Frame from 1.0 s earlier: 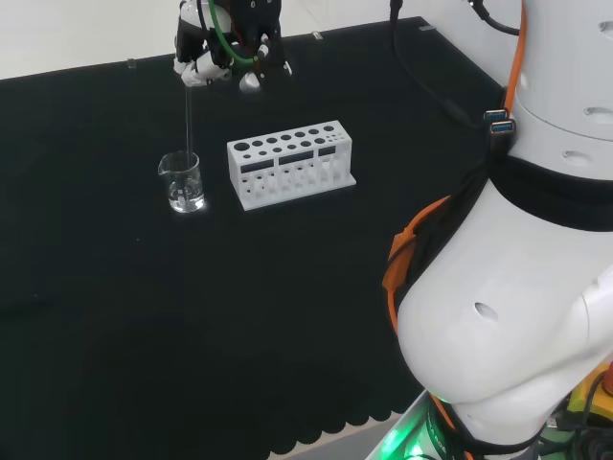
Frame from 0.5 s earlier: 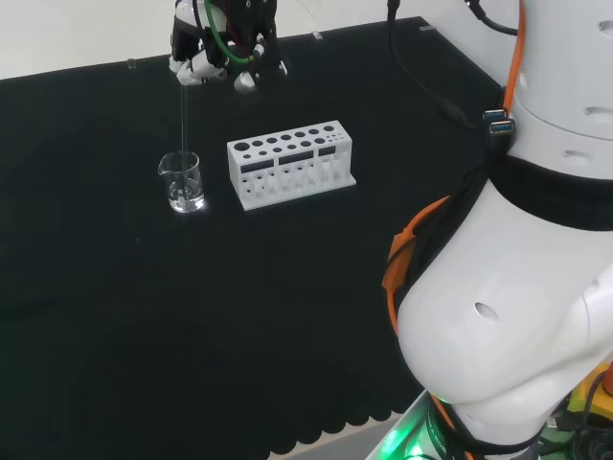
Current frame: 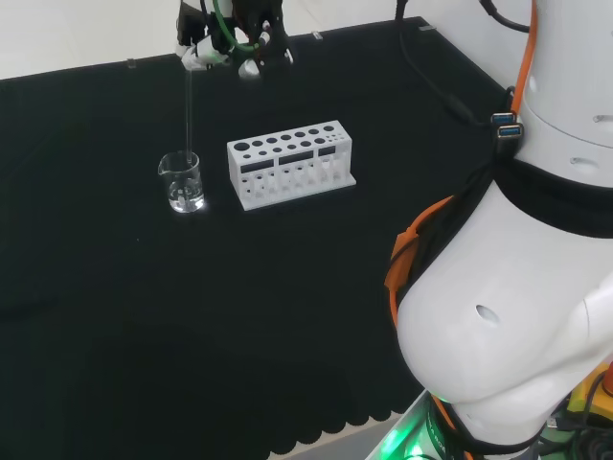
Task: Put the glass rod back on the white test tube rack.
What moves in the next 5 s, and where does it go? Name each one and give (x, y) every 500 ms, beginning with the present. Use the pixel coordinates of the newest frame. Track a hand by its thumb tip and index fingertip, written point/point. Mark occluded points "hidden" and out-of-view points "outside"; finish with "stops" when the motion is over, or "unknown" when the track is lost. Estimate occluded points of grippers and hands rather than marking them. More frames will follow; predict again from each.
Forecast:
clear glass rod: (189, 115) (198, 101) (208, 86) (223, 69) (253, 56) (273, 48) (293, 45) (312, 42) (324, 43) (328, 51) (327, 59)
five-fingered robot hand: (189, 63)/(182, 51) (199, 51)/(193, 39) (209, 39)/(204, 26) (224, 24)/(219, 11) (255, 12)/(250, 2) (275, 5)/(272, 0) (296, 3)/(292, 0) (316, 0)/(312, 0) (330, 1)/(326, 0) (334, 8)/(331, 0) (332, 15)/(329, 3)

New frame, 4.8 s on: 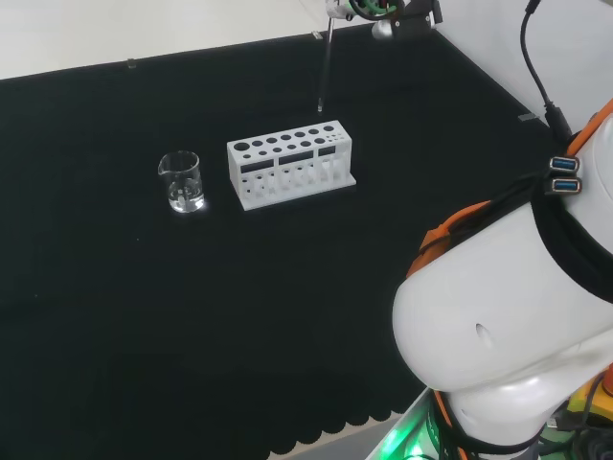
clear glass rod: (328, 56) (326, 64) (324, 75) (324, 80) (325, 83) (324, 89) (322, 95) (320, 102) (320, 108) (320, 113) (323, 115)
five-fingered robot hand: (332, 11)/(329, 0) (330, 20)/(328, 8) (327, 32)/(324, 20) (327, 38)/(324, 25) (330, 41)/(327, 29) (329, 46)/(325, 34) (326, 52)/(322, 40) (324, 57)/(319, 45) (324, 65)/(319, 53) (324, 71)/(319, 59) (324, 72)/(318, 53)

